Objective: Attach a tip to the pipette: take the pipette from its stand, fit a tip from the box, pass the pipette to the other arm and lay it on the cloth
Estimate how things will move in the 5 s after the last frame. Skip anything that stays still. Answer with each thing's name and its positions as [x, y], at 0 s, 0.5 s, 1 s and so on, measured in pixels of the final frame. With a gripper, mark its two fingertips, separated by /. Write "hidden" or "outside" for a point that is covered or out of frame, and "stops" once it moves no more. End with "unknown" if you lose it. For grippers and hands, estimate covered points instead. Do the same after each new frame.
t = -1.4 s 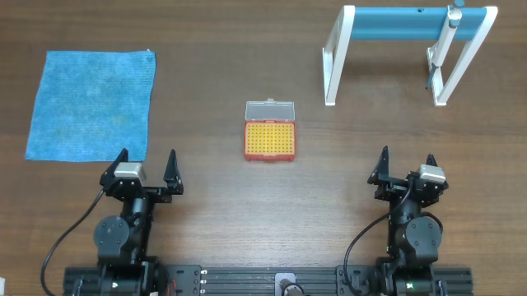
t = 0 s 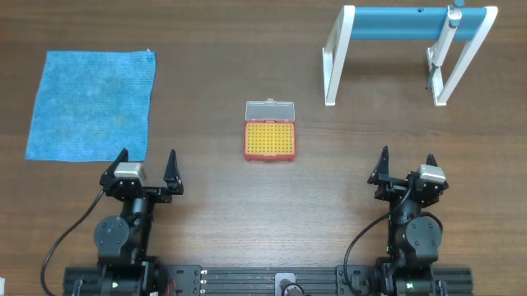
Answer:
white and blue pipette: [445, 40] [445, 40] [445, 40] [445, 40] [445, 40] [449, 40] [462, 28] [312, 67] [273, 87] [272, 98] [272, 108]
right gripper: [386, 146]/[431, 154] [401, 106]/[440, 109] [416, 67]/[450, 64] [425, 51]/[453, 46] [428, 50]/[452, 45] [434, 49]/[450, 45] [446, 35]/[462, 31] [293, 74]/[306, 69] [257, 95]/[267, 90] [260, 109]/[267, 103] [262, 119]/[267, 113]

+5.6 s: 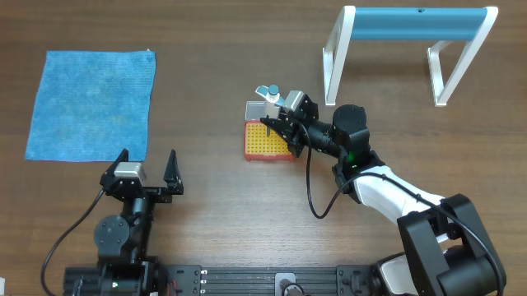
white and blue pipette: [272, 108] [270, 108] [270, 109] [267, 112] [266, 113] [266, 109] [267, 81] [267, 56] [260, 63] [244, 78] [230, 88]
yellow pipette tip: [268, 137] [268, 137] [268, 137] [268, 137] [268, 137] [267, 135] [270, 117] [272, 103] [263, 119] [247, 142] [232, 156]
left gripper: [125, 149]/[173, 150] [125, 149]/[173, 150] [125, 149]/[173, 150] [125, 149]/[173, 150] [125, 149]/[173, 150] [125, 149]/[173, 150] [125, 149]/[173, 150] [132, 146]/[177, 149] [166, 135]/[196, 147] [209, 85]/[225, 110] [240, 76]/[242, 99]
right gripper: [260, 119]/[267, 113] [260, 121]/[265, 115] [259, 121]/[265, 115] [257, 123]/[263, 117] [256, 124]/[263, 118] [255, 120]/[262, 114] [256, 95]/[263, 90] [255, 73]/[262, 68] [248, 83]/[253, 77] [233, 101]/[237, 94] [219, 113]/[221, 104]

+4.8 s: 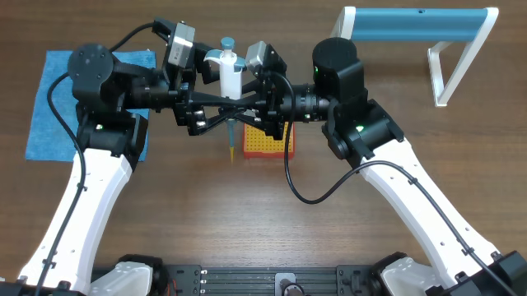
white and blue pipette: [231, 86] [229, 90] [229, 91] [183, 113] [141, 98] [102, 72] [117, 86] [118, 95] [114, 96] stops
yellow pipette tip: [232, 155] [231, 159] [231, 161] [199, 186] [149, 170] [97, 142] [113, 147] [116, 150] [110, 150] stops
left gripper: [239, 72]/[241, 104] [241, 81]/[244, 93] [242, 84]/[245, 90] [188, 92]/[196, 97] [139, 80]/[151, 83] [95, 62]/[110, 62] [110, 76]/[125, 76] [107, 70]/[127, 71] [98, 74]/[131, 76] [102, 133]/[145, 133] [105, 191]/[159, 191]
right gripper: [219, 111]/[221, 103] [218, 116]/[221, 105] [216, 125]/[223, 97] [285, 105]/[296, 95] [341, 119]/[369, 118] [390, 144]/[437, 146] [364, 149]/[405, 148] stops

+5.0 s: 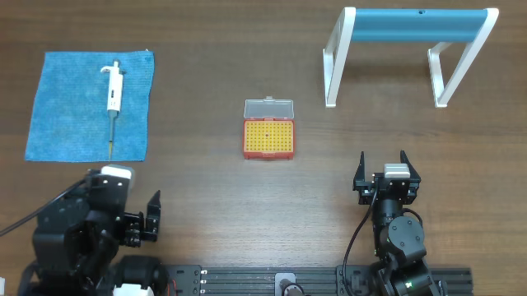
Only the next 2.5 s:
left gripper: [105, 191]/[159, 191] [112, 176]/[164, 176] [118, 161]/[168, 161] [124, 149]/[172, 149] stops
right gripper: [362, 151]/[403, 150] [362, 151]/[403, 150] [362, 151]/[403, 150] [371, 150]/[411, 151] [387, 148]/[425, 152] [385, 148]/[423, 151]

